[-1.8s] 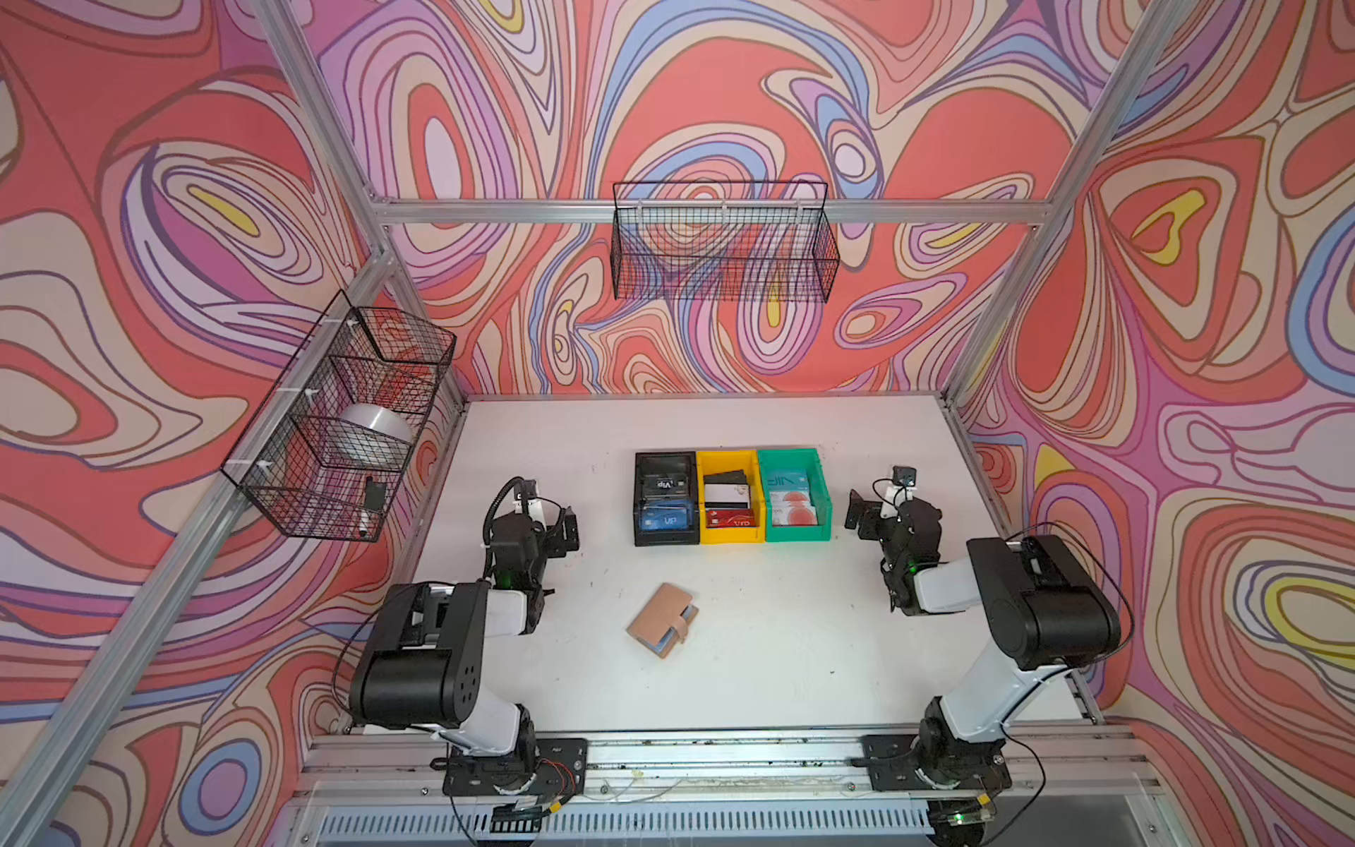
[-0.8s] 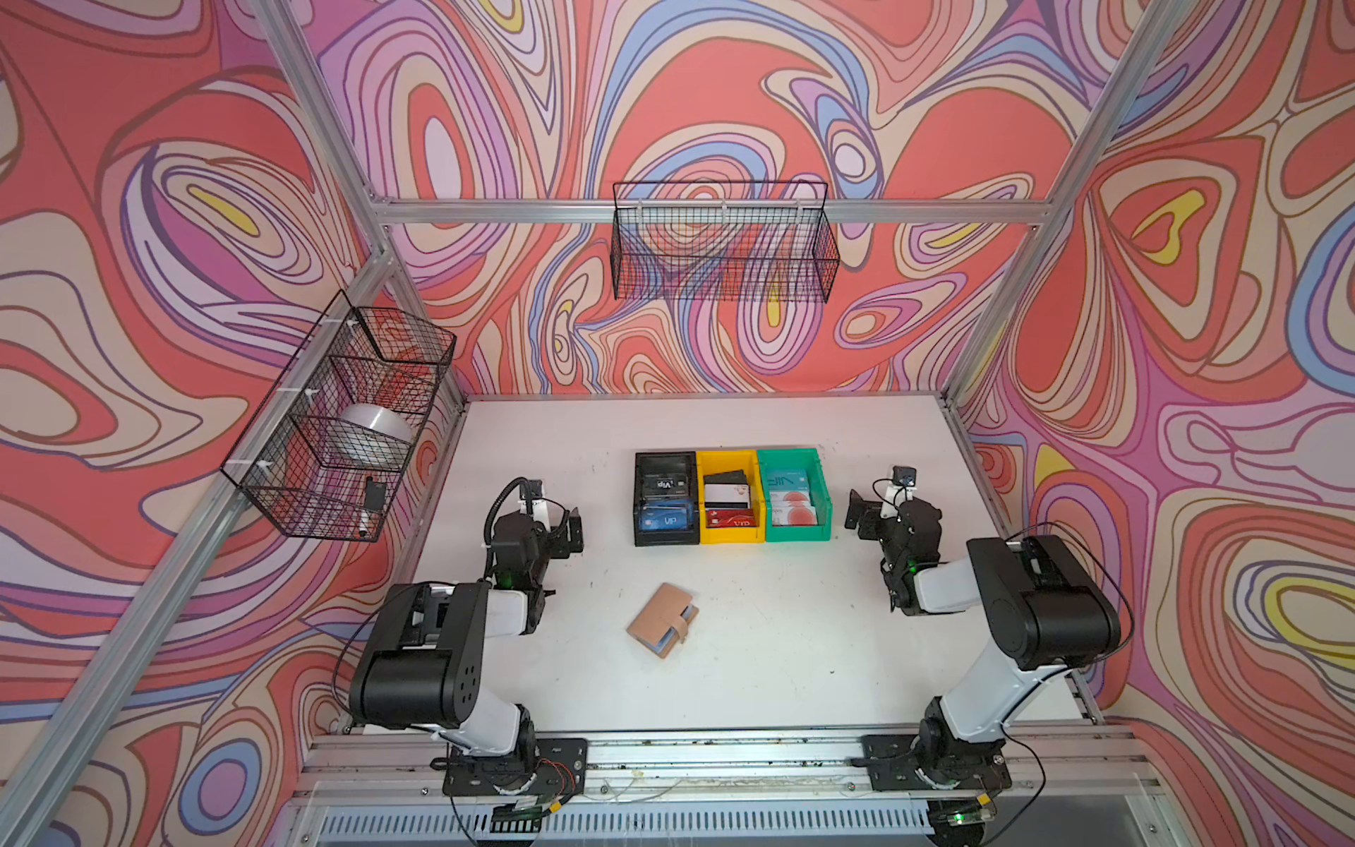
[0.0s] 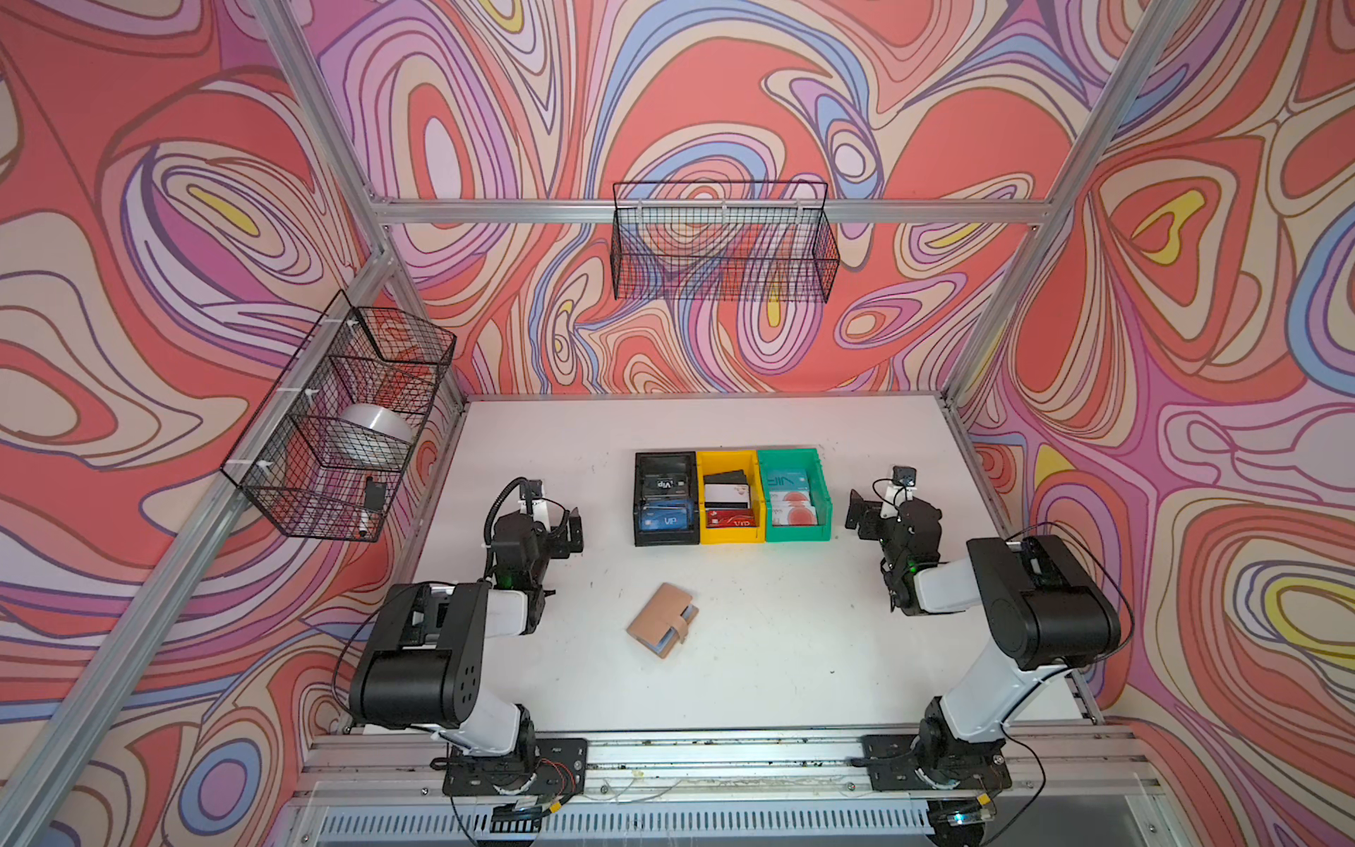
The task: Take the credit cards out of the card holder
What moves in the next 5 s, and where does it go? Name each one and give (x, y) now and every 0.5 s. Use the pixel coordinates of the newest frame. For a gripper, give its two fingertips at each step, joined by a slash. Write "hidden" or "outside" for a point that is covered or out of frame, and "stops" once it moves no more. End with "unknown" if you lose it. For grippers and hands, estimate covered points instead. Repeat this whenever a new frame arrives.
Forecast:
robot's left gripper: (529, 509)/(577, 510) (529, 510)/(577, 511) (550, 488)/(594, 485) (587, 587)/(623, 576) (590, 609)/(625, 594) (583, 601)/(619, 580) (578, 593)/(613, 568) (574, 604)/(610, 579) (582, 612)/(609, 592) (597, 614)/(617, 597) (614, 581)/(625, 572)
robot's right gripper: (853, 493)/(901, 496) (863, 476)/(912, 479) (794, 480)/(832, 470) (718, 584)/(741, 573) (678, 612)/(696, 605) (665, 613)/(677, 607) (643, 604)/(650, 599) (614, 604)/(621, 600) (611, 598)/(621, 596) (622, 606)/(635, 601) (626, 609)/(638, 603)

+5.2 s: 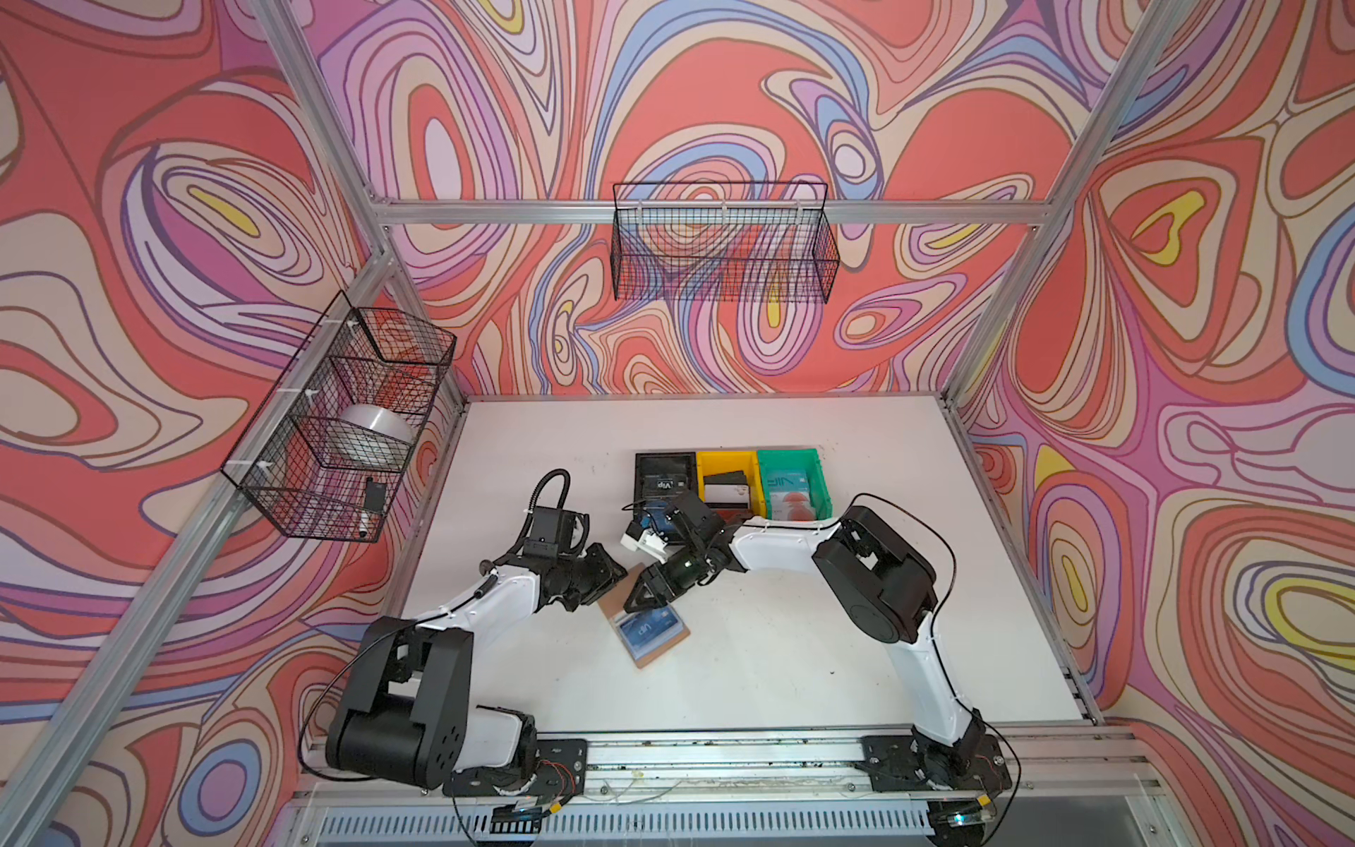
blue credit card: (650, 629) (650, 630) (647, 631) (641, 630) (641, 623) (634, 602) stops
robot's left gripper: (617, 581)/(627, 572) (617, 585)/(626, 577) (614, 590)/(622, 581) (610, 593)/(616, 585) (606, 598)/(612, 590) (596, 617)/(602, 609) (594, 637)/(600, 628) (600, 633)/(606, 624) (602, 620)/(608, 611) (609, 612)/(613, 603) (611, 604)/(616, 595)
robot's right gripper: (626, 609)/(638, 603) (631, 606)/(641, 597) (618, 662)/(625, 651) (634, 680)/(643, 670) (637, 671)/(647, 661) (649, 631)/(661, 622) (660, 605)/(672, 595) (649, 595)/(658, 589) (637, 596)/(644, 592) stops

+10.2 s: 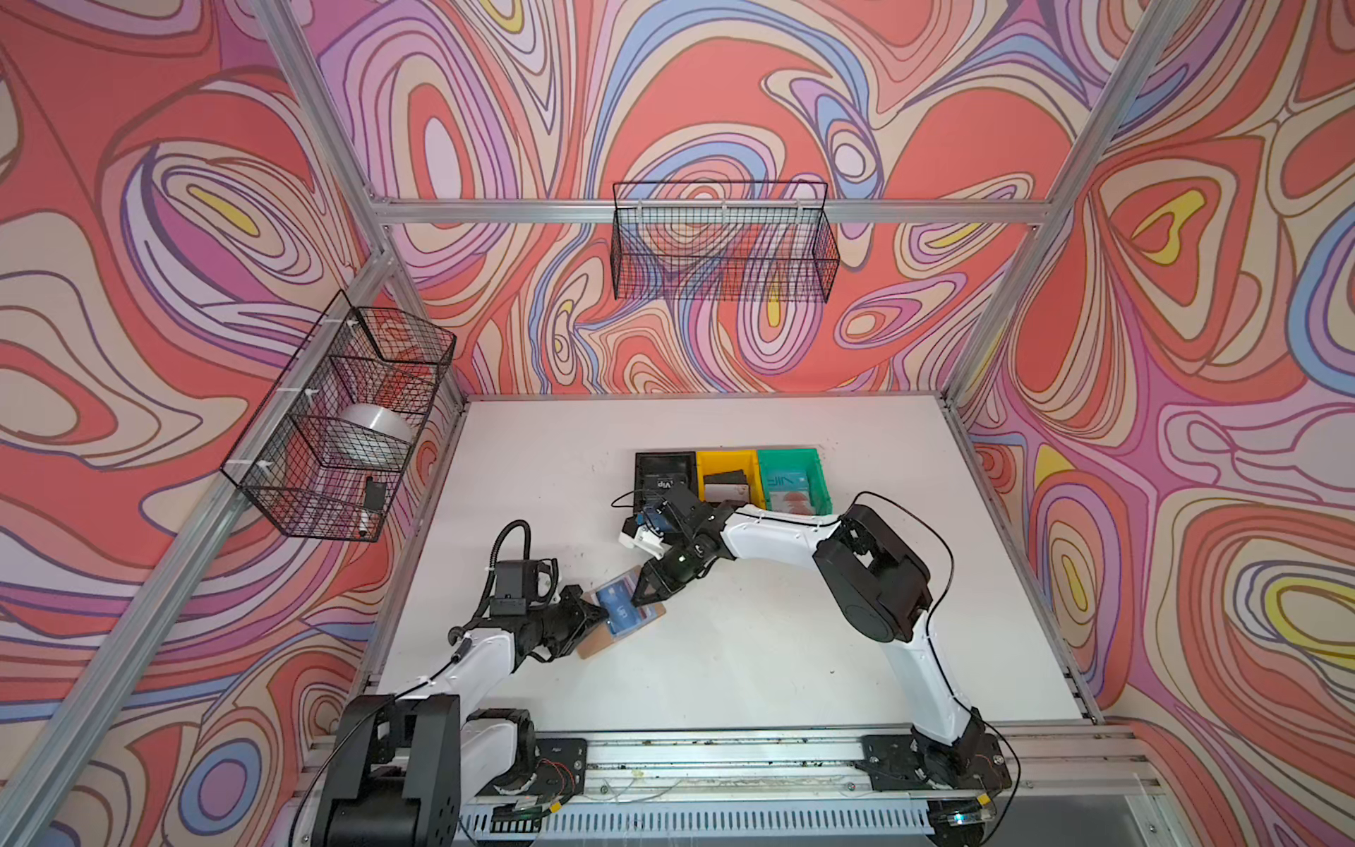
blue credit card: (616, 608) (609, 612) (597, 615) (579, 609) (592, 596) (616, 567) (622, 553) (621, 553) (622, 554) (644, 533) (665, 504)
robot's left gripper: (606, 615)/(606, 615) (599, 620)/(599, 620) (587, 620)/(587, 620) (575, 614)/(575, 614) (582, 606)/(582, 606) (608, 566)/(608, 566) (611, 557)/(611, 557) (610, 562)/(610, 562) (611, 566)/(611, 566) (605, 589)/(610, 580) (602, 597)/(608, 588)
robot's right gripper: (635, 603)/(640, 600) (635, 603)/(640, 600) (638, 604)/(643, 601) (638, 601)/(647, 596) (637, 586)/(646, 582) (643, 561)/(651, 557) (640, 567)/(647, 564) (635, 562)/(638, 561) (637, 562)/(637, 562) (659, 538)/(659, 537) (683, 503)/(684, 502)

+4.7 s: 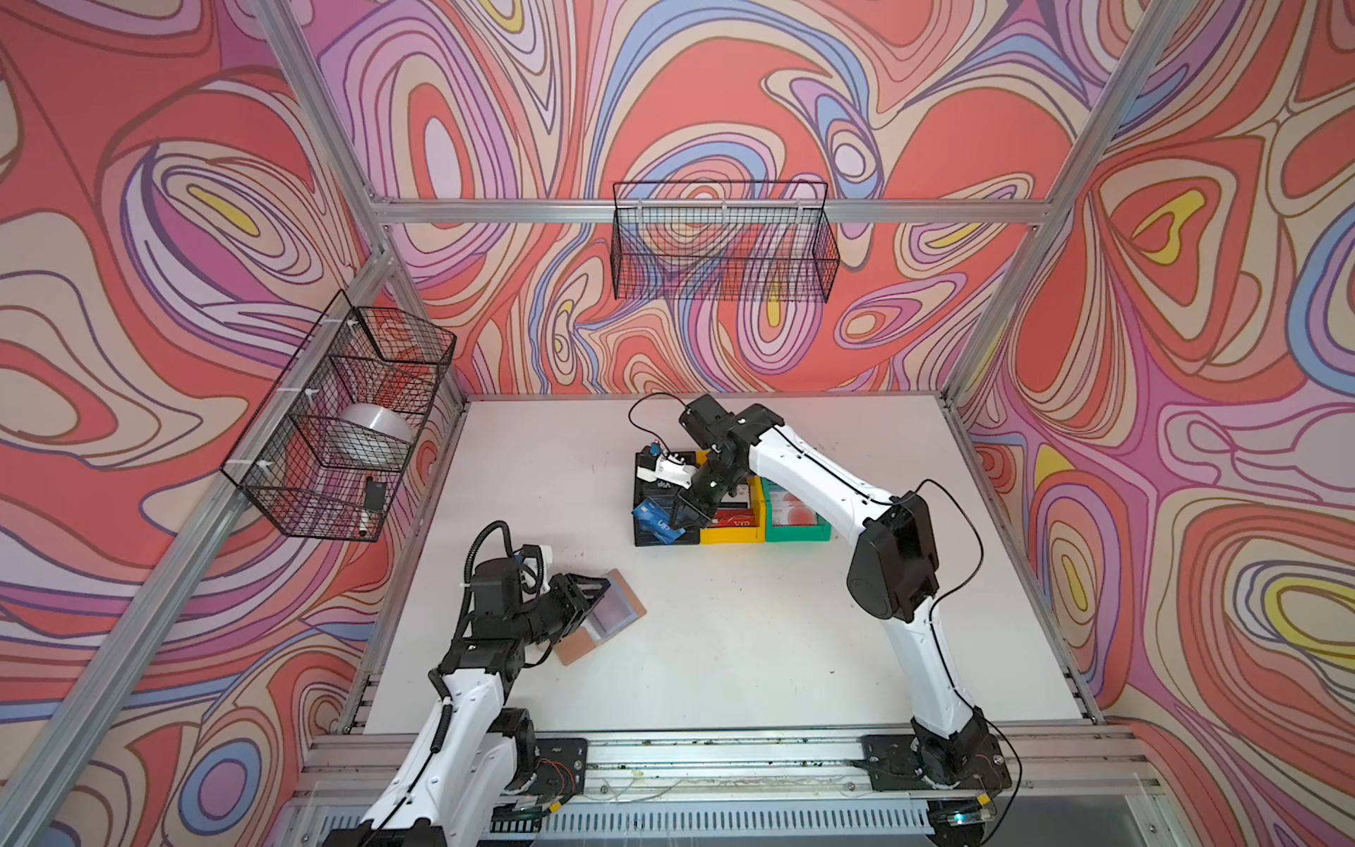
blue credit card: (658, 519) (669, 493) (667, 510) stops
robot's left gripper: (603, 592)/(608, 584) (602, 599)/(608, 590) (603, 603)/(609, 594) (603, 603)/(609, 594) (602, 604)/(608, 595) (601, 604)/(607, 596) (598, 604)/(605, 596) (583, 616)/(590, 606) stops
robot's right gripper: (673, 526)/(674, 525) (687, 499)/(687, 498) (684, 515)/(684, 515) (684, 521)/(684, 520) (683, 525)/(683, 524) (678, 528)/(679, 519) (670, 513)/(672, 500) (663, 504)/(668, 490) (660, 522)/(662, 518) stops

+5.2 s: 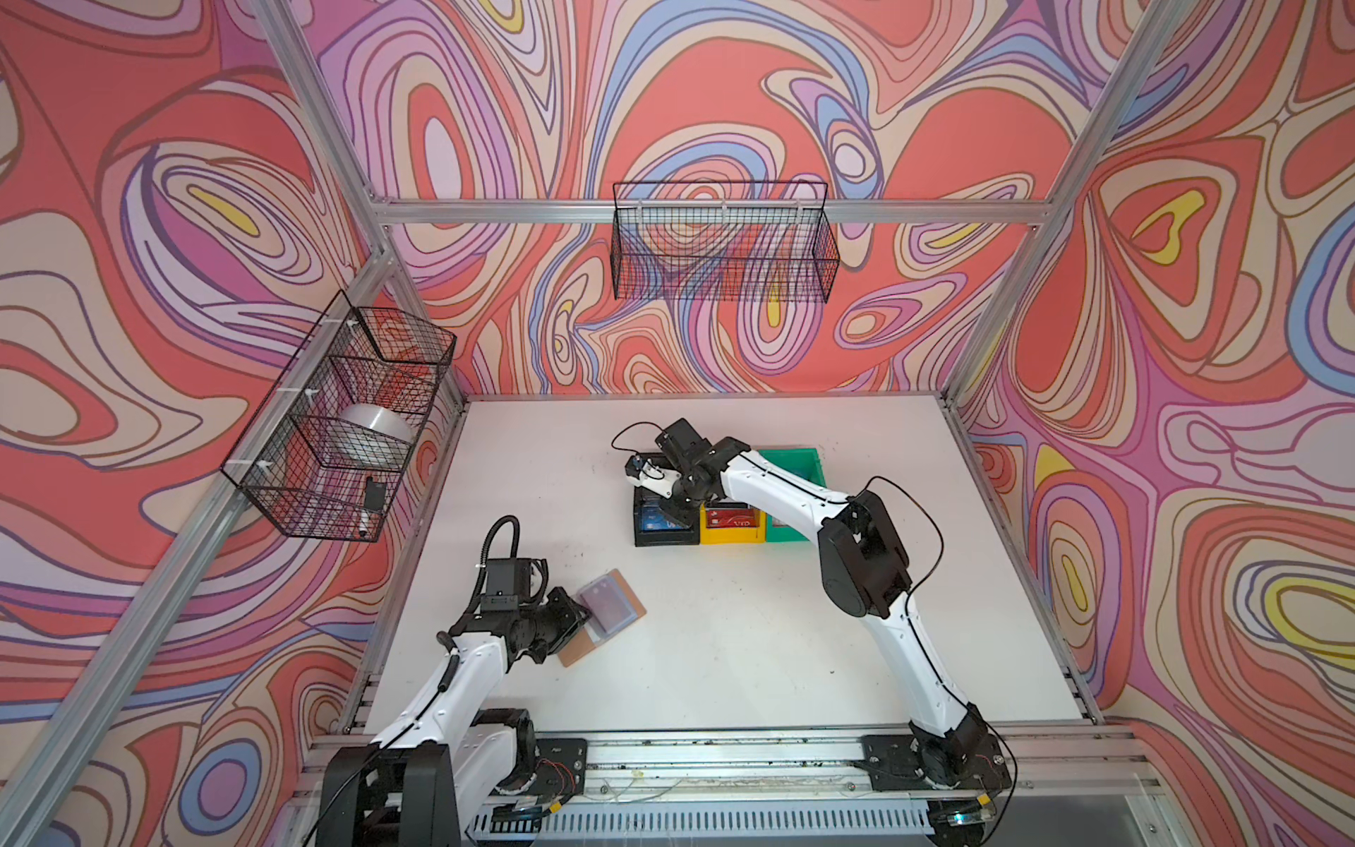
robot's left gripper: (582, 622)/(590, 613) (587, 614)/(595, 606) (587, 603)/(595, 595) (578, 629)/(586, 621) (584, 622)/(592, 614) (592, 612)/(598, 605) (580, 621)/(587, 613) (571, 587)/(580, 579) (575, 593)/(583, 584) (573, 592)/(581, 583) (577, 609)/(584, 600)
robot's right gripper: (665, 513)/(667, 510) (667, 502)/(670, 497) (657, 526)/(659, 521) (628, 581)/(629, 578) (631, 594)/(632, 592) (625, 590)/(627, 588) (627, 590)/(629, 588) (628, 590)/(629, 588) (619, 594)/(620, 592) (593, 615)/(594, 613) (592, 626)/(592, 624)

